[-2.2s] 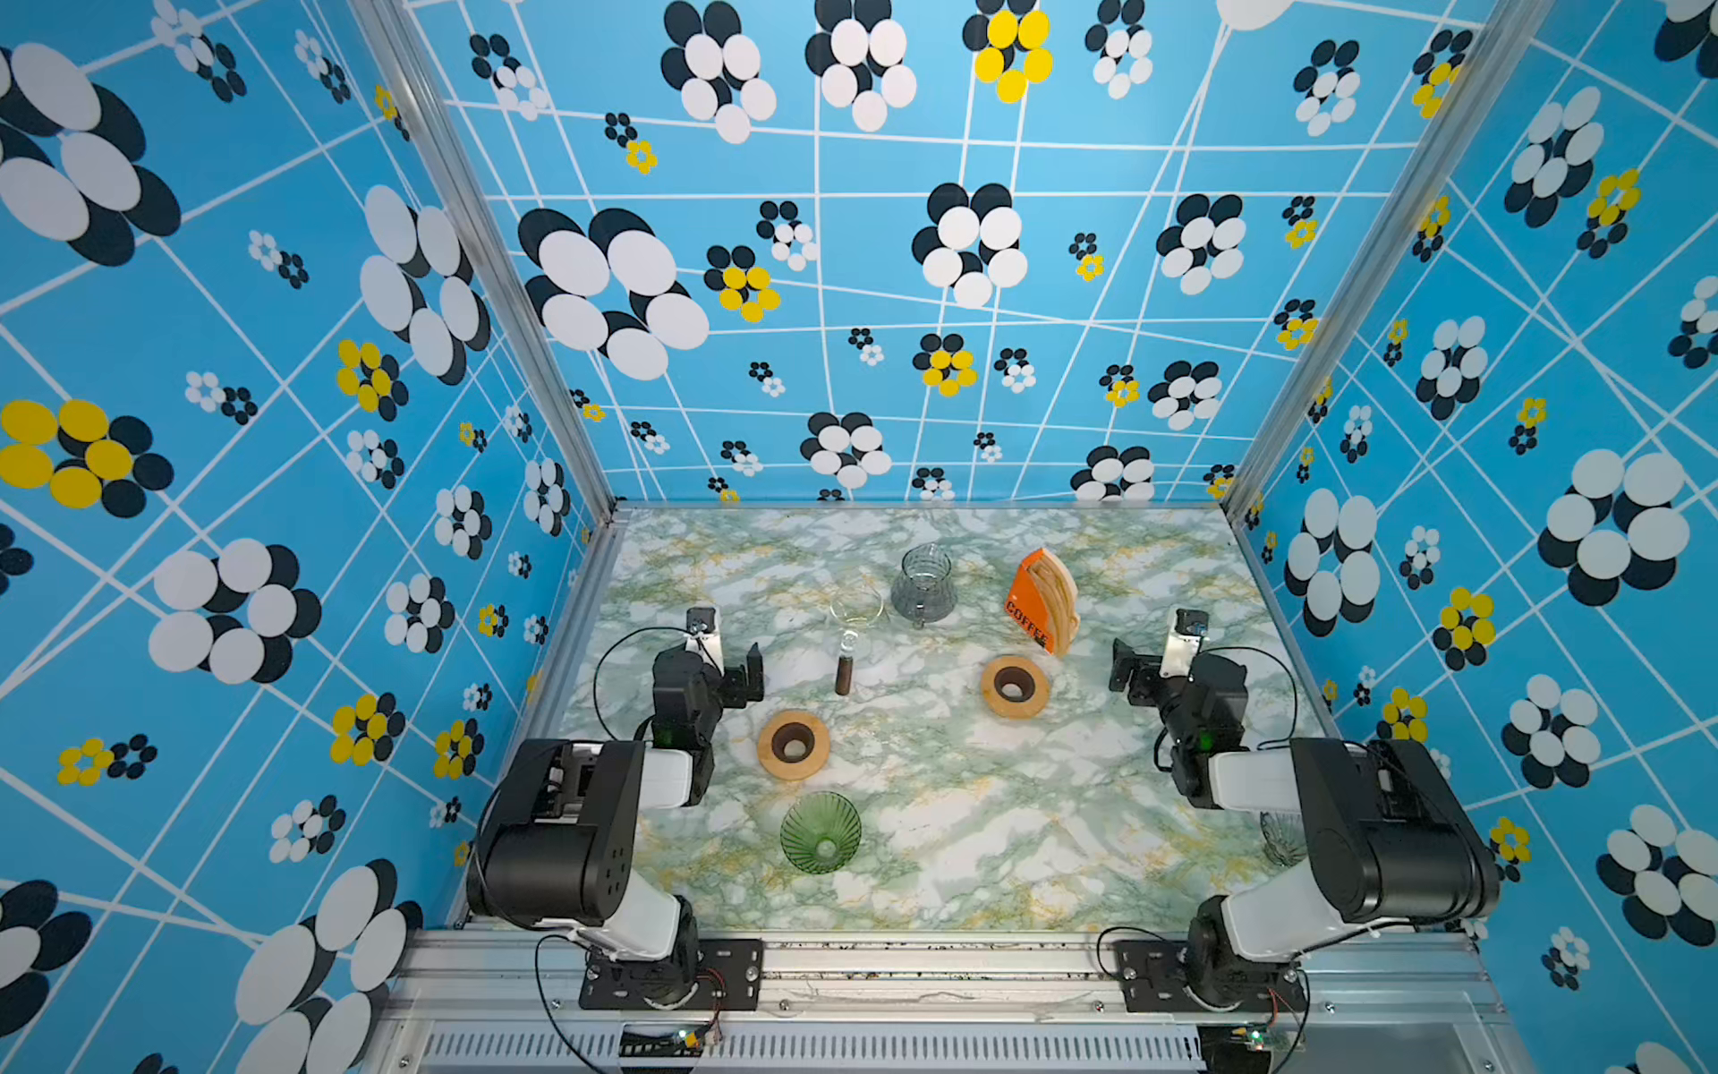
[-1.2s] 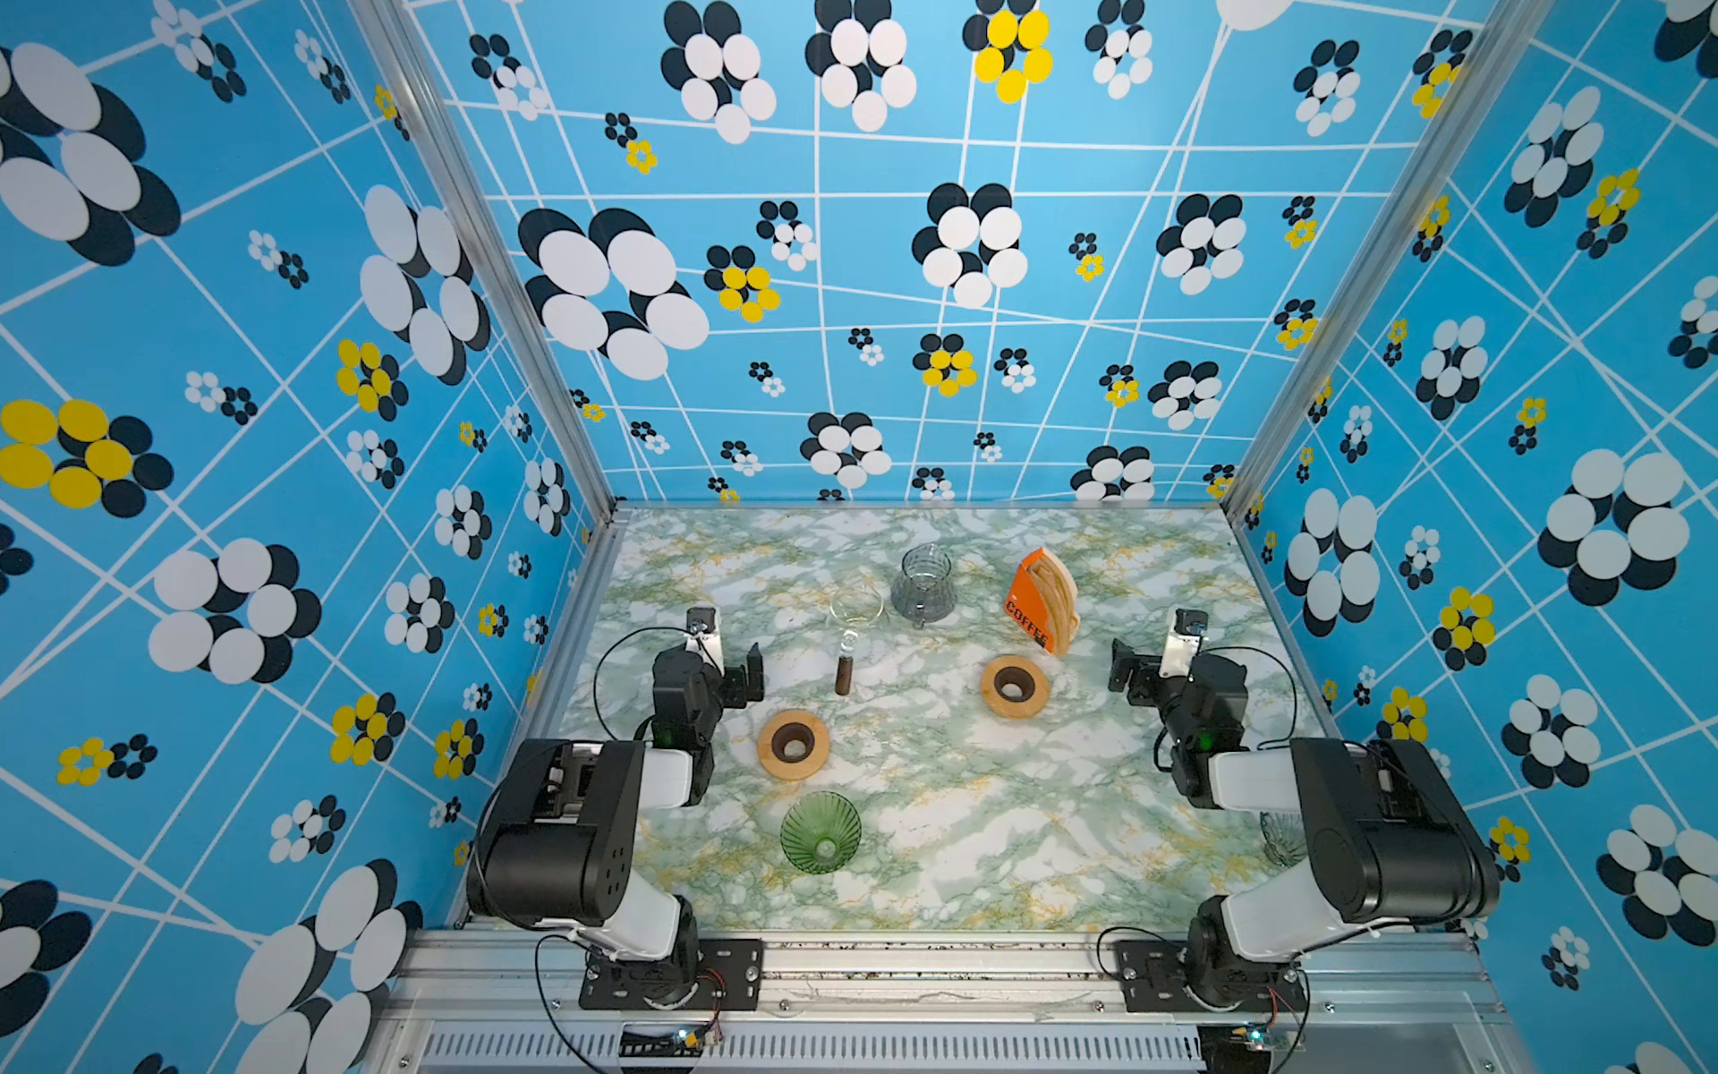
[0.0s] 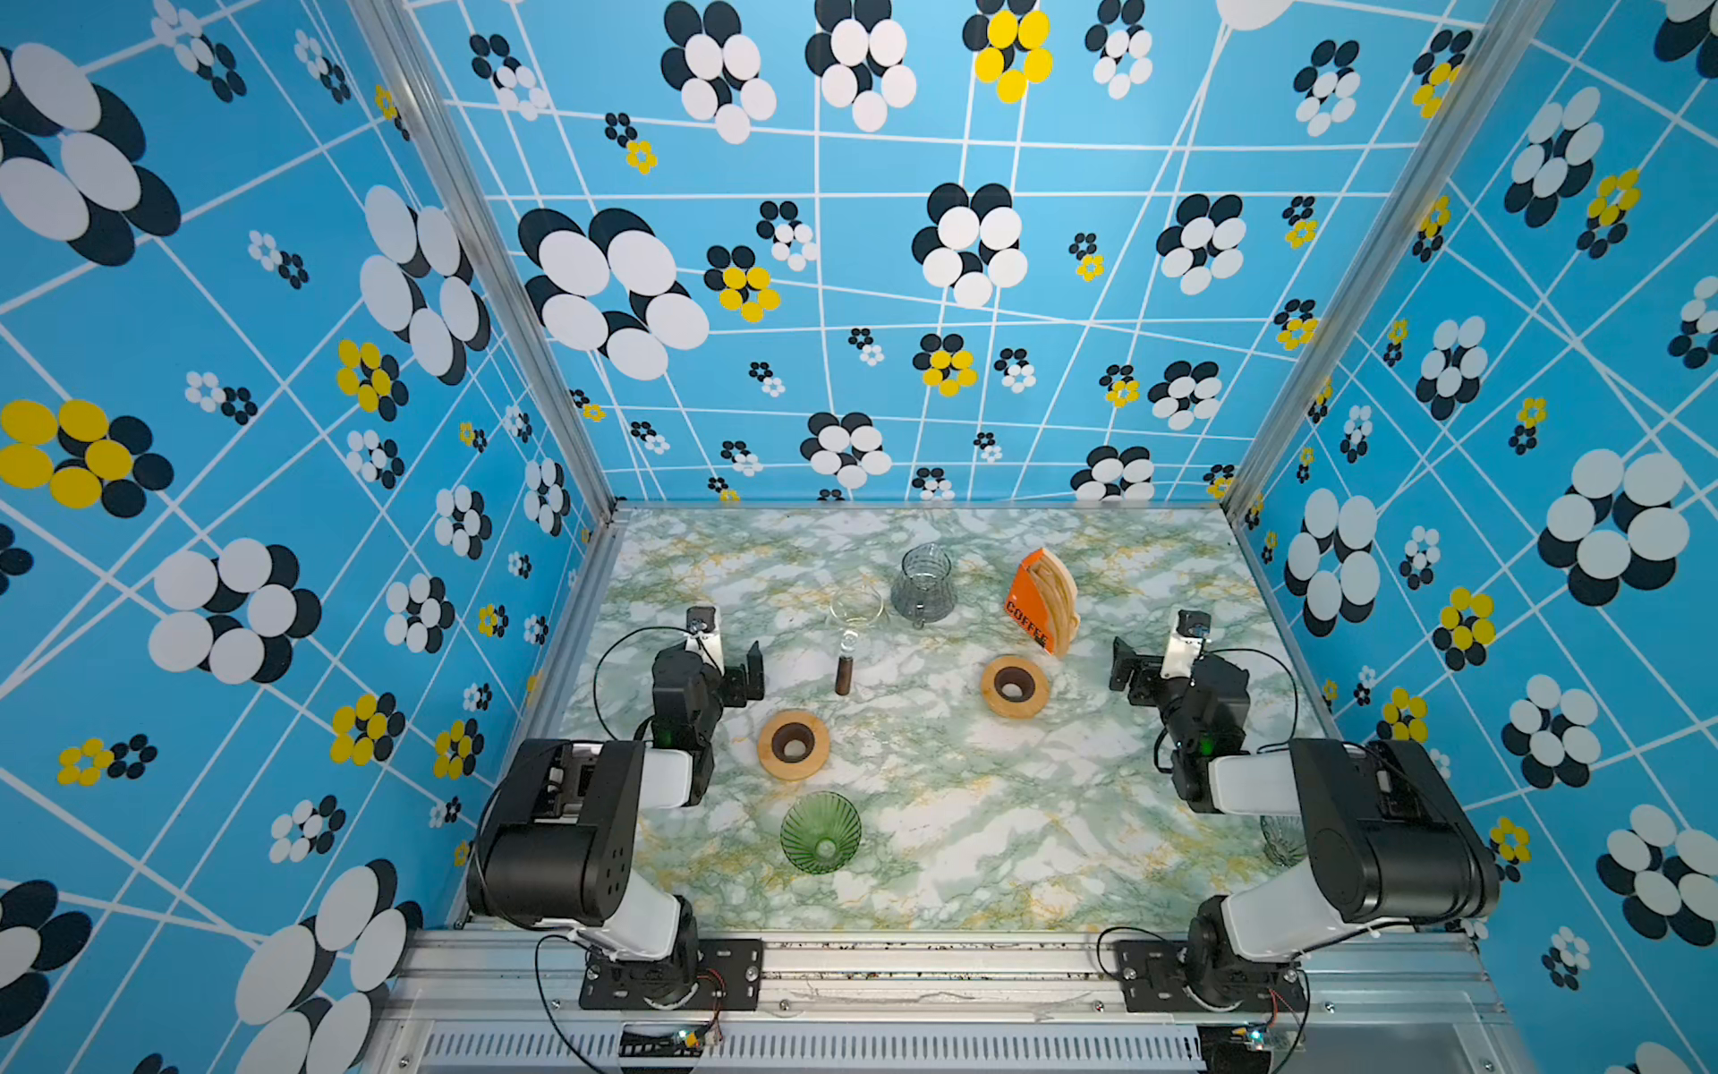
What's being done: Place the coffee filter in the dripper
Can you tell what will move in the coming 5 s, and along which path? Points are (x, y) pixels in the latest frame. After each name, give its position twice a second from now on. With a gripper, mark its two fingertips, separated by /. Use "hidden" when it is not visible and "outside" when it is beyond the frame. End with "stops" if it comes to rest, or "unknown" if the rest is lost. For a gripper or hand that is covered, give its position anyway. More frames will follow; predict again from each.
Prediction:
clear glass carafe with wooden handle: (856, 628) (856, 628) (856, 628) (856, 628) (856, 628) (856, 628) (856, 628) (856, 629) (856, 634) (854, 639) (847, 666)
robot's left gripper: (692, 643)/(756, 646) (687, 639)/(752, 641) (695, 634)/(764, 636) (747, 649)/(817, 659) (791, 664)/(853, 670) (829, 644)/(872, 650) (832, 646)/(867, 652) (842, 636)/(866, 641) (844, 644)/(862, 649) (842, 651)/(857, 655) (834, 680)/(848, 685)
robot's right gripper: (1118, 640)/(1182, 645) (1119, 639)/(1183, 643) (1124, 614)/(1190, 621) (1058, 646)/(1116, 652) (1020, 676)/(1078, 682) (1025, 680)/(1085, 685) stops

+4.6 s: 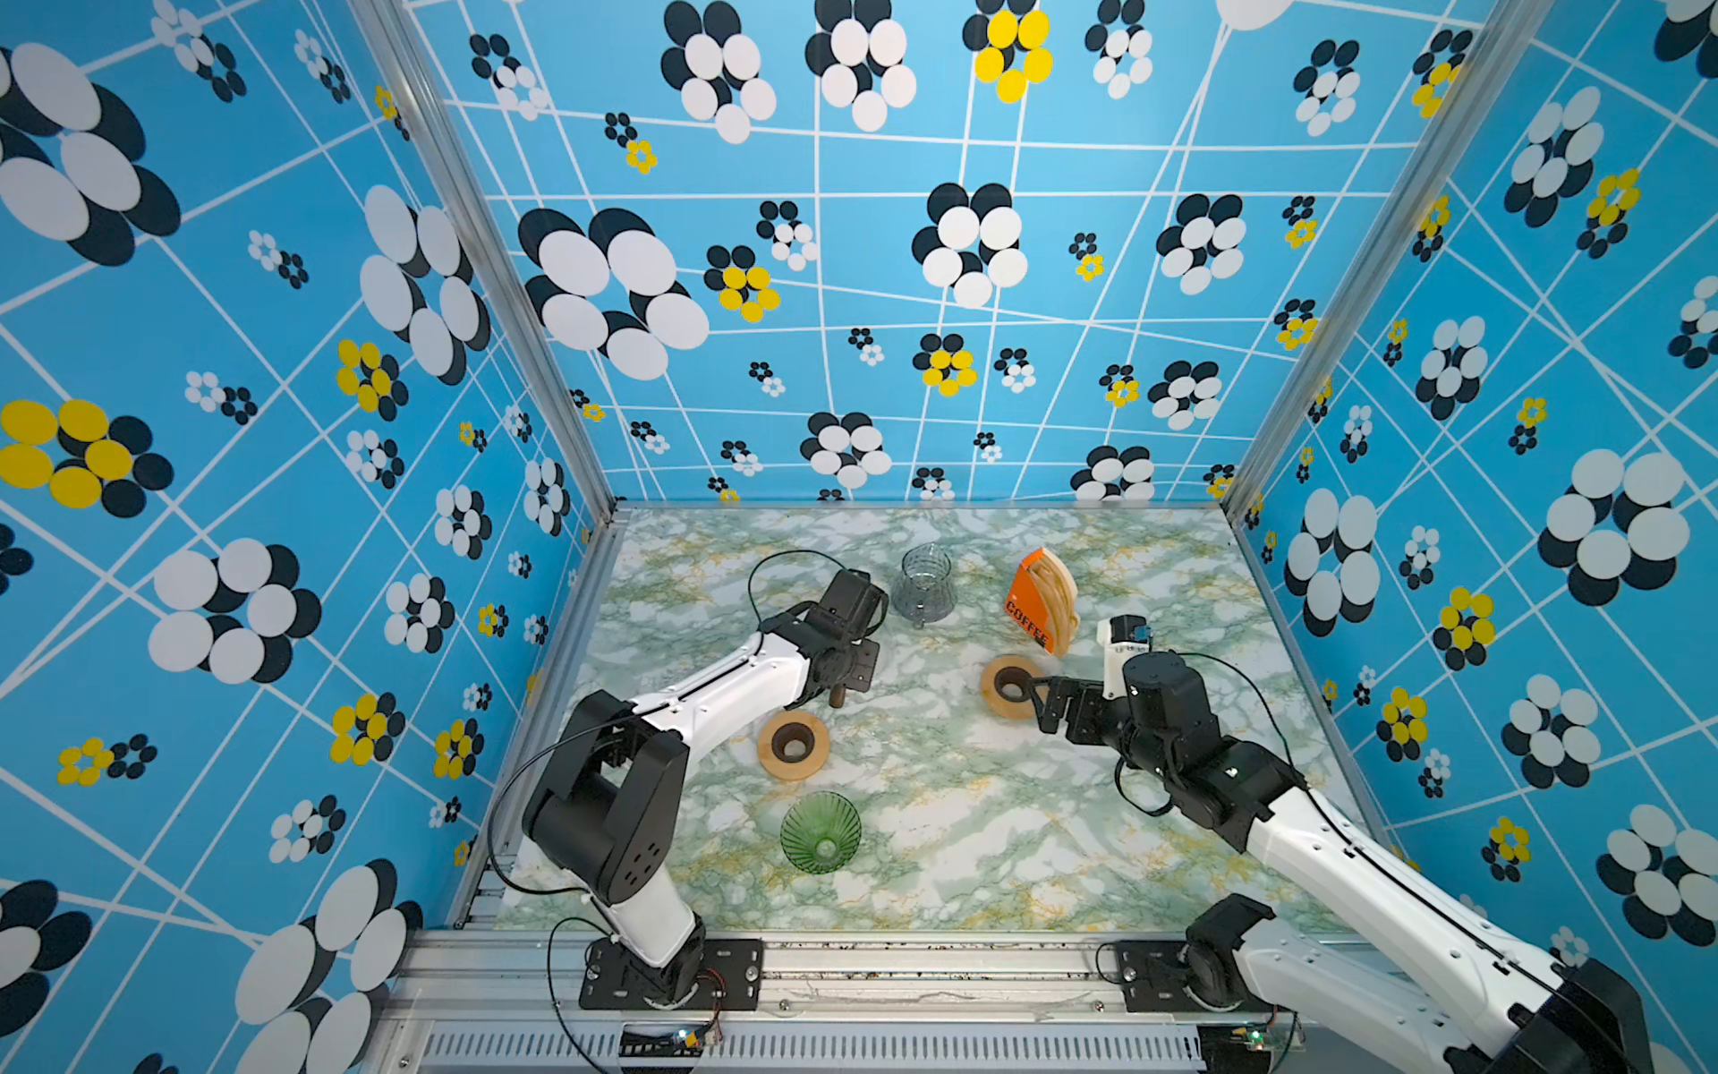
clear glass carafe with wooden handle: (851, 647) (846, 671) (856, 685) stops
robot's left gripper: (839, 657)/(853, 661) (835, 684)/(849, 688) (846, 695)/(861, 700) (846, 697)/(861, 702) (845, 696)/(861, 702) (841, 689)/(863, 696) (817, 693)/(846, 698) (764, 715)/(801, 705) (754, 745)/(786, 725) (756, 760)/(787, 740) (754, 767)/(785, 744)
robot's right gripper: (1030, 684)/(1091, 690) (1030, 684)/(1091, 690) (1030, 685)/(1091, 691) (1030, 687)/(1091, 693) (1030, 687)/(1091, 693) (1030, 688)/(1091, 693) (1017, 691)/(1079, 695) (1017, 679)/(1081, 685) (983, 703)/(1042, 698) (961, 714)/(1013, 702) (939, 736)/(989, 717)

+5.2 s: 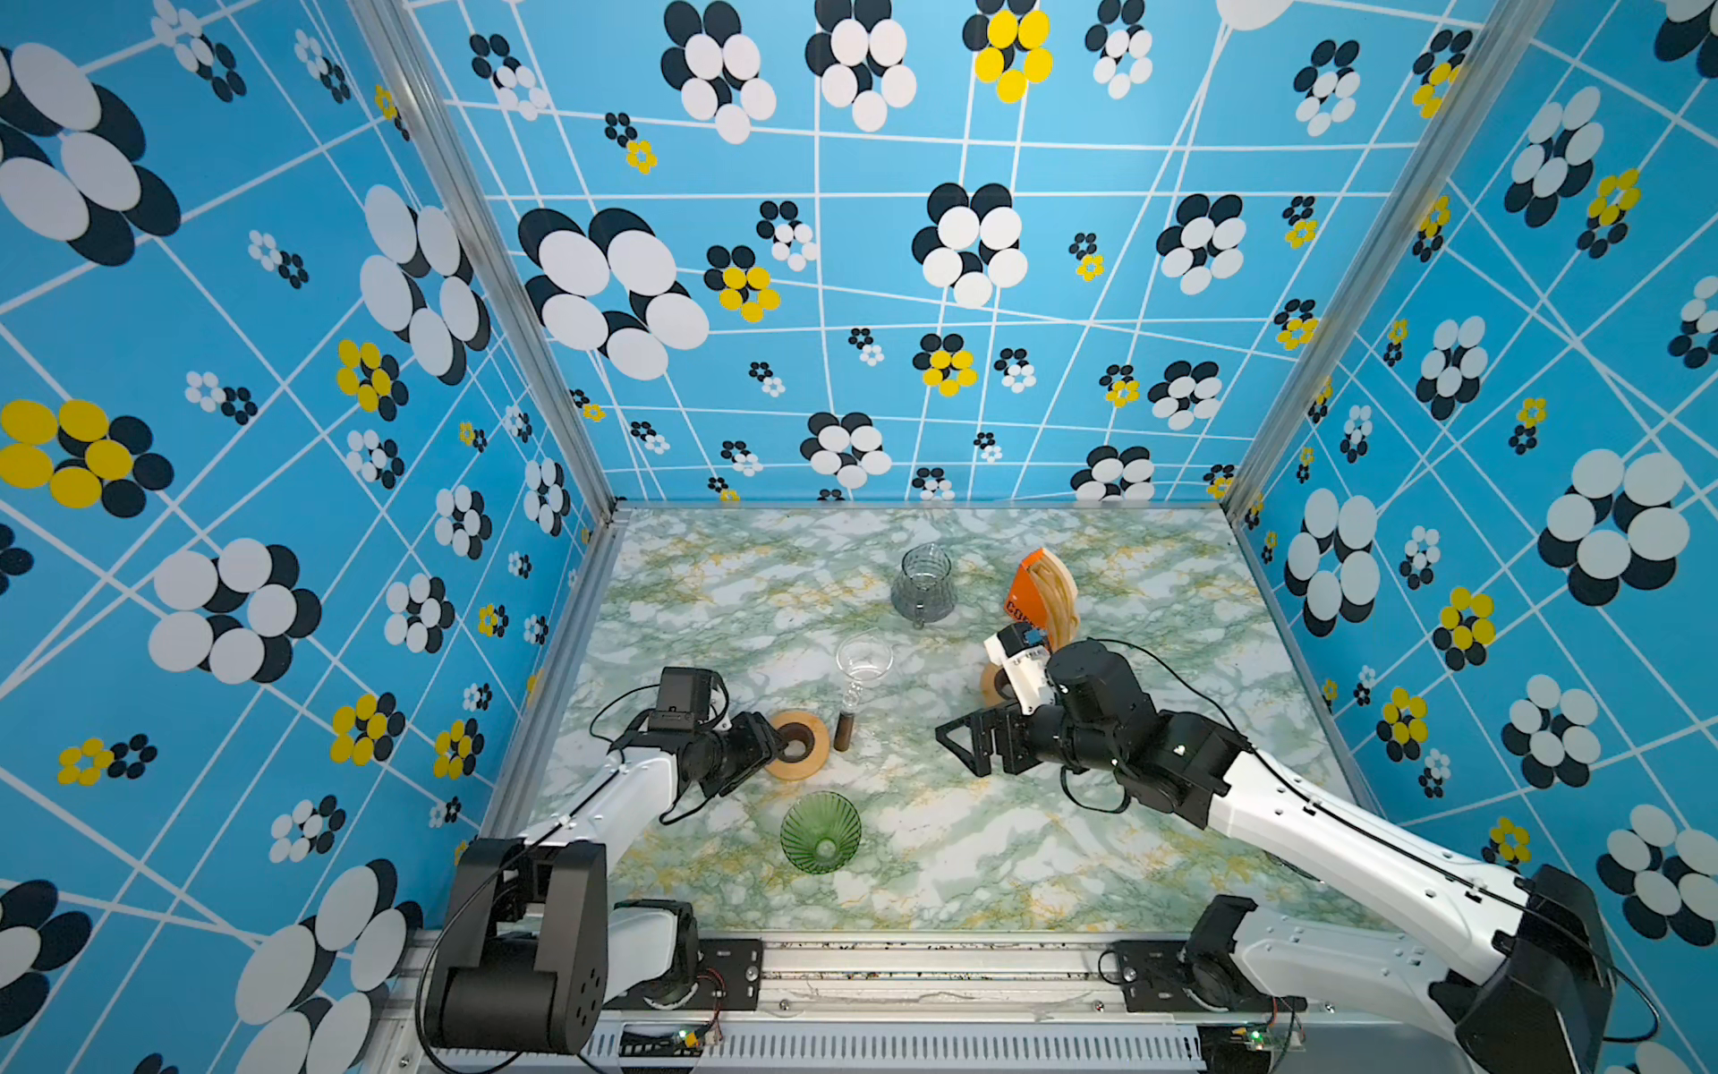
wooden dripper ring: (792, 744) (792, 744) (792, 744) (792, 743) (795, 741) (794, 737) (789, 732) (786, 728) (782, 717) (778, 690) (797, 647)
robot's left gripper: (756, 765)/(785, 743) (760, 764)/(787, 742) (765, 761)/(787, 742) (766, 759)/(784, 743) (767, 753)/(781, 740) (768, 745)/(779, 734) (766, 732)/(774, 724) (766, 724)/(772, 718) (757, 723)/(762, 717) (755, 684)/(759, 678) (771, 643)/(774, 638)

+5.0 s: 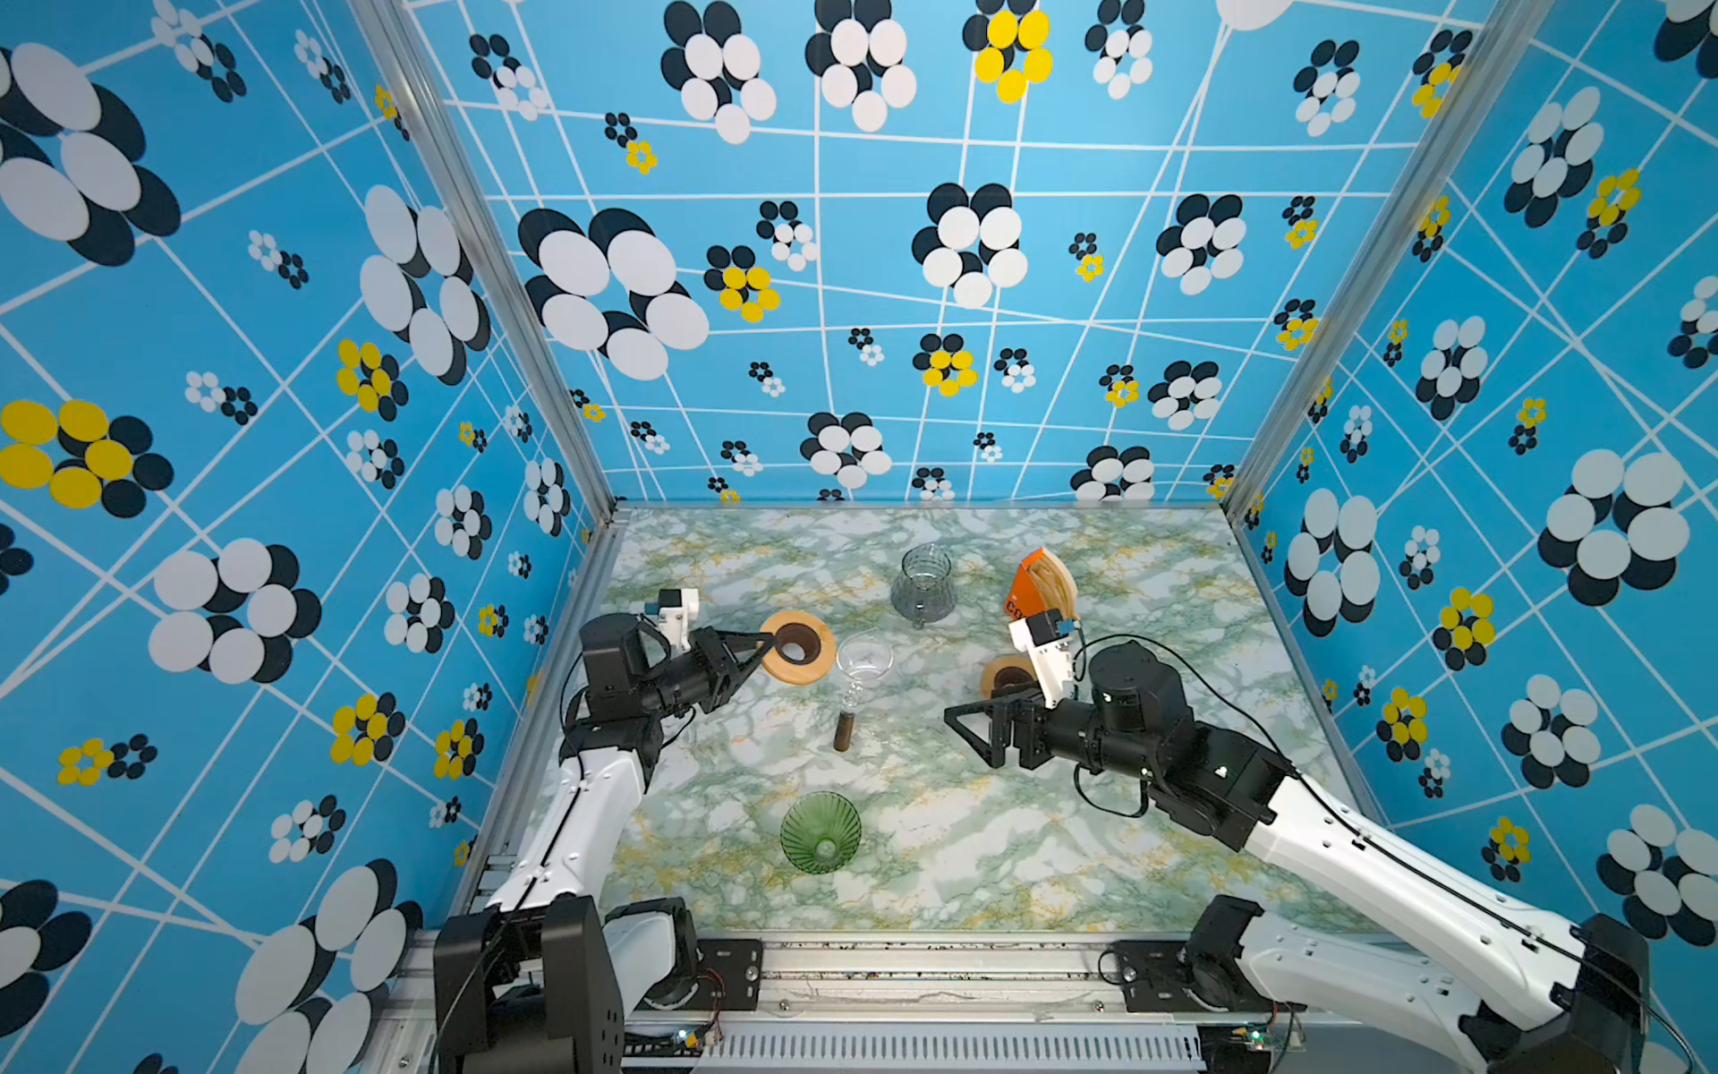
wooden dripper ring: (797, 647) (840, 639) (856, 634) stops
robot's left gripper: (771, 643)/(774, 638) (817, 634)/(819, 629) (835, 629)/(837, 624) (840, 634)/(841, 629) (840, 639)/(842, 633) (840, 639)/(843, 633) (838, 646)/(842, 638) (836, 647)/(842, 636) (829, 649)/(838, 636) (821, 656)/(832, 644) (810, 662)/(824, 650)

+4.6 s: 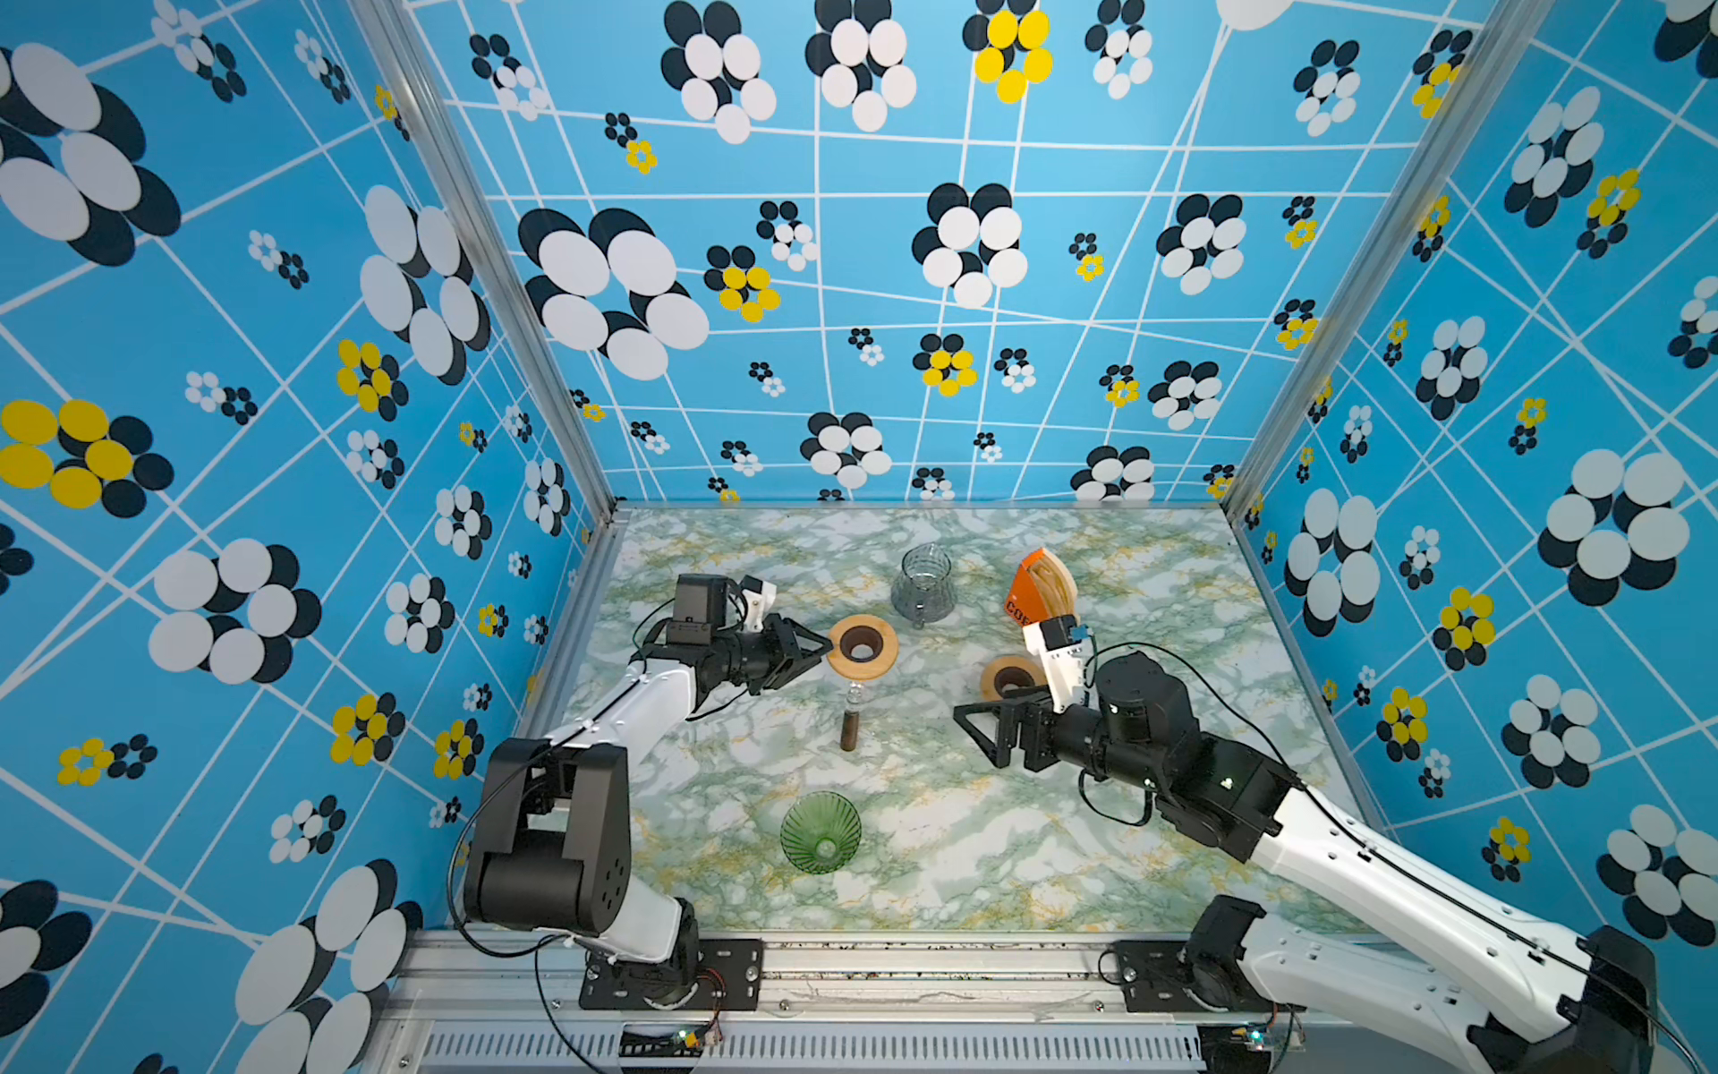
green glass dripper: (819, 832) (819, 832) (819, 832) (819, 832) (819, 832) (821, 830) (823, 828) (826, 814) (830, 772) (836, 688) (851, 630)
robot's left gripper: (820, 657)/(831, 645) (804, 668)/(820, 656) (776, 761)/(799, 748) (769, 839)/(799, 823) (778, 855)/(806, 839) (786, 850)/(809, 837) (792, 842)/(810, 832) (800, 832)/(807, 828) (805, 783)/(809, 781) (810, 693)/(814, 692) (830, 636)/(833, 634)
robot's right gripper: (956, 713)/(1003, 698) (962, 721)/(1012, 703) (979, 738)/(1027, 714) (975, 769)/(1020, 741) (974, 773)/(1018, 745) (974, 773)/(1018, 744) (974, 773)/(1019, 744) (974, 772)/(1018, 744) (971, 756)/(1016, 732) (976, 733)/(1028, 713) (973, 716)/(1027, 700)

